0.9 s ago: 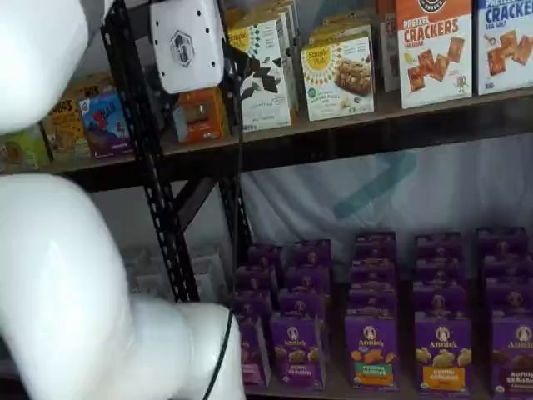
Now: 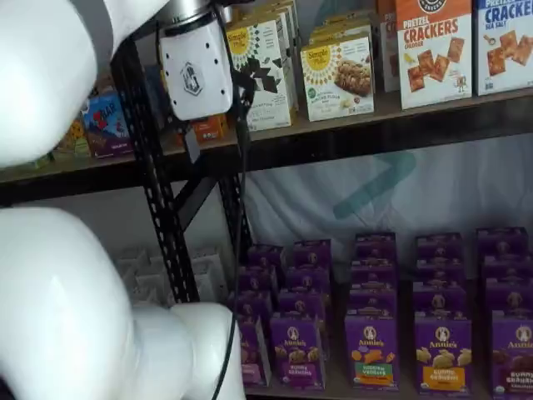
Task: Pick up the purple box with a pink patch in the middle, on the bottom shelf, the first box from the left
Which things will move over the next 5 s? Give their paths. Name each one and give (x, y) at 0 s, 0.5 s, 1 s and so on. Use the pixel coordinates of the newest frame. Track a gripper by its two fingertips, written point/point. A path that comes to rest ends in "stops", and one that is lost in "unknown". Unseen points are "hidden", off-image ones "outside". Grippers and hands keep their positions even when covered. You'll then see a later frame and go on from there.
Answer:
gripper: (195, 154)/(242, 148) (209, 186)/(254, 181) (225, 220)/(267, 218) (236, 251)/(276, 249) (237, 277)/(275, 276) (233, 304)/(269, 303) (234, 317)/(267, 317) (230, 326)/(263, 327) (231, 328)/(262, 326) (232, 326)/(262, 326) (236, 321)/(265, 323)

